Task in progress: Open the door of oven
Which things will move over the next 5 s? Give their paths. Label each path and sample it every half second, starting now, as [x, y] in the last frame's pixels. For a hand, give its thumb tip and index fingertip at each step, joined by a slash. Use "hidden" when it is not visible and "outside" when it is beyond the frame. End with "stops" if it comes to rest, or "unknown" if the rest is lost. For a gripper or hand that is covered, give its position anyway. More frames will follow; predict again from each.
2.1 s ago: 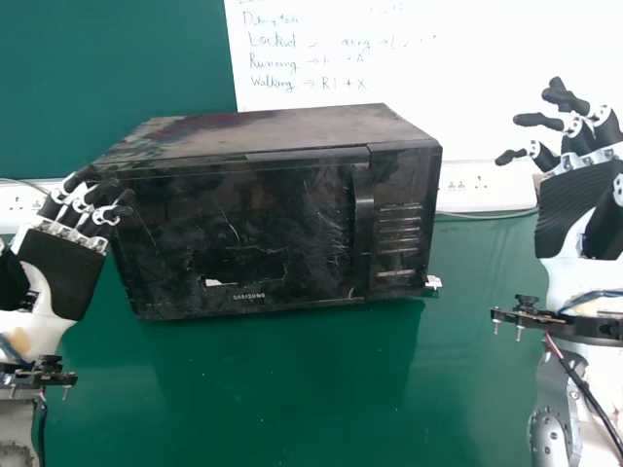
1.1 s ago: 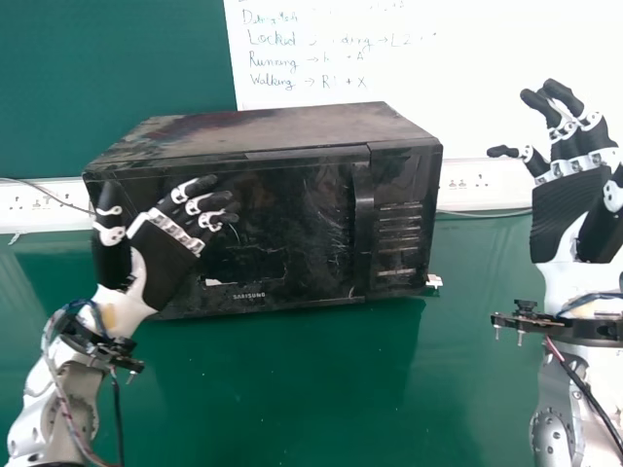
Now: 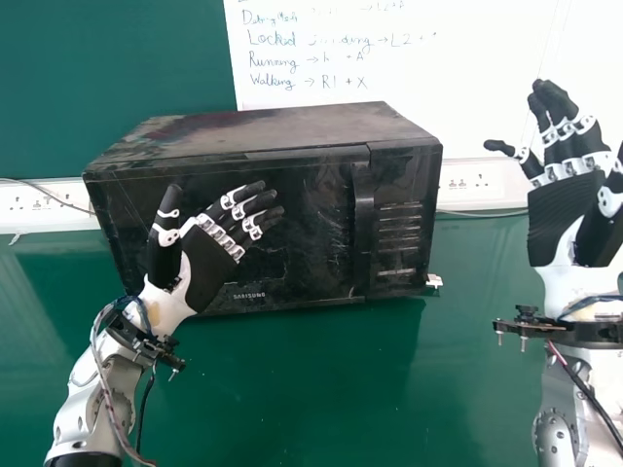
left robot hand: [175, 186]/[264, 184] [212, 180]/[293, 185] [248, 168]/[323, 182] [276, 168]/[337, 191] [286, 175]/[334, 202] [298, 180]/[342, 207] [317, 182]/[358, 211] [341, 179]/[377, 213] [350, 182]/[384, 215] [356, 184]/[389, 218] [357, 184]/[390, 219]
right robot hand: [621, 133]/[543, 82] [621, 130]/[544, 79] [617, 125]/[543, 76] [621, 121]/[553, 66] [621, 118]/[556, 65] [621, 120]/[557, 66] [621, 127]/[562, 65] [621, 128]/[564, 64] [621, 126]/[560, 65] [621, 125]/[554, 67] [621, 127]/[551, 68]

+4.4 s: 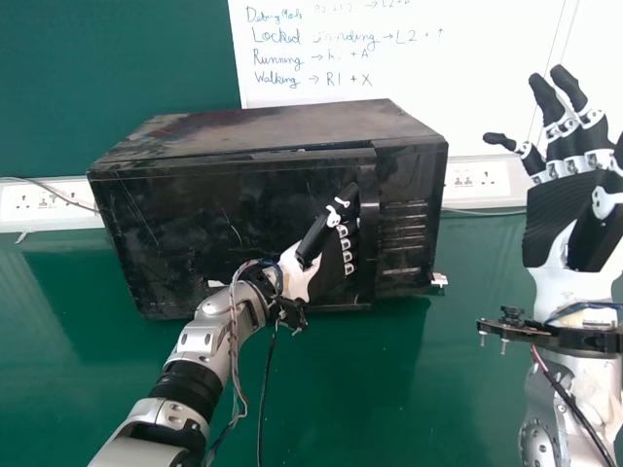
black microwave oven door: [241, 233] [242, 234] [243, 235] [244, 237] [244, 241] [240, 244] [238, 256] [234, 268] [227, 280] [219, 292] [201, 304]
left robot hand: [355, 184]/[388, 218] [357, 184]/[390, 219] [360, 186]/[392, 220] [364, 190]/[396, 224] [361, 196]/[397, 229] [349, 196]/[393, 227] [327, 211]/[388, 246] [297, 234]/[377, 276] [260, 263]/[357, 313] [222, 291]/[336, 351] [161, 318]/[292, 384]
right robot hand: [621, 125]/[555, 66] [621, 126]/[552, 68] [621, 124]/[548, 71] [621, 117]/[547, 74] [621, 112]/[548, 72] [621, 109]/[539, 81] [621, 110]/[537, 86] [621, 108]/[537, 87] stops

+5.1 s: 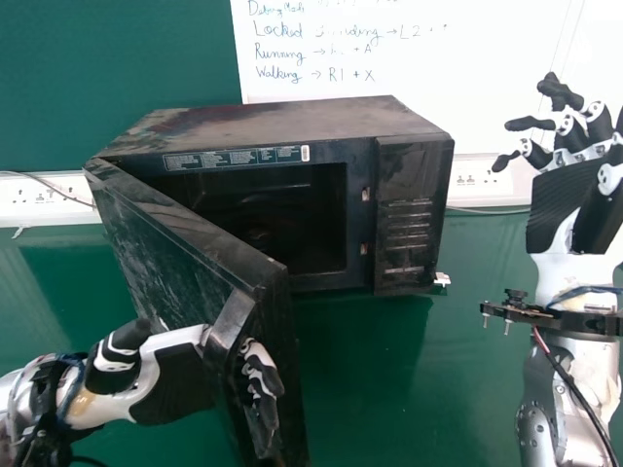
black microwave oven door: [197, 306] [182, 311] [159, 317] [115, 326] [89, 326] [64, 326] [52, 332] [83, 340] [98, 342] [85, 342] [66, 341]
left robot hand: [148, 323]/[282, 391] [105, 346]/[257, 394] [76, 280]/[148, 411] [0, 287]/[66, 404] outside outside outside outside outside outside outside
right robot hand: [621, 105]/[537, 86] [621, 112]/[528, 104] [613, 97]/[529, 108] [615, 98]/[531, 108] [618, 105]/[530, 106] [621, 111]/[530, 105] [621, 117]/[531, 101] [621, 119]/[532, 95] [621, 119]/[532, 90] stops

